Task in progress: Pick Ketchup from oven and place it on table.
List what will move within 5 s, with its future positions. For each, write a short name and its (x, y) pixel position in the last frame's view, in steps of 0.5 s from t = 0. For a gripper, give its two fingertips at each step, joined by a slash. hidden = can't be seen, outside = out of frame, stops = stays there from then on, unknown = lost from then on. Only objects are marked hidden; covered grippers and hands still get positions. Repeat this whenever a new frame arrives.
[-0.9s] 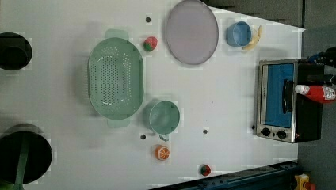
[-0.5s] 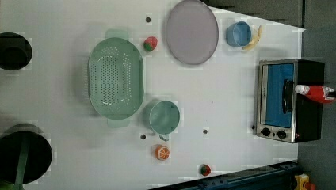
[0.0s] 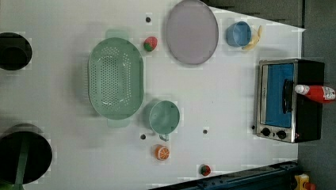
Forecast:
red ketchup bottle: (318, 93) (318, 93) (318, 93) (318, 93) (317, 93) (316, 94) (321, 91) (330, 86) (326, 66) (293, 69) (255, 86)
black robot gripper: outside outside outside (324, 85)/(323, 104) (320, 85)/(318, 104) (318, 86)/(314, 103) (324, 84)/(320, 101) (334, 77)/(330, 96) (325, 55)/(329, 77) (286, 57)/(297, 78) (248, 75)/(260, 92)

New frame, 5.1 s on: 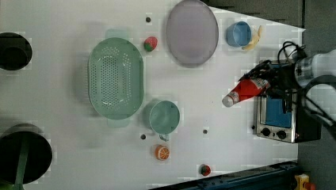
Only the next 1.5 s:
red ketchup bottle: (247, 90) (229, 100) (218, 106) (216, 104)
black robot gripper: (240, 80)/(253, 96) (225, 91)/(235, 105) (227, 91)/(237, 107) (258, 75)/(266, 97)

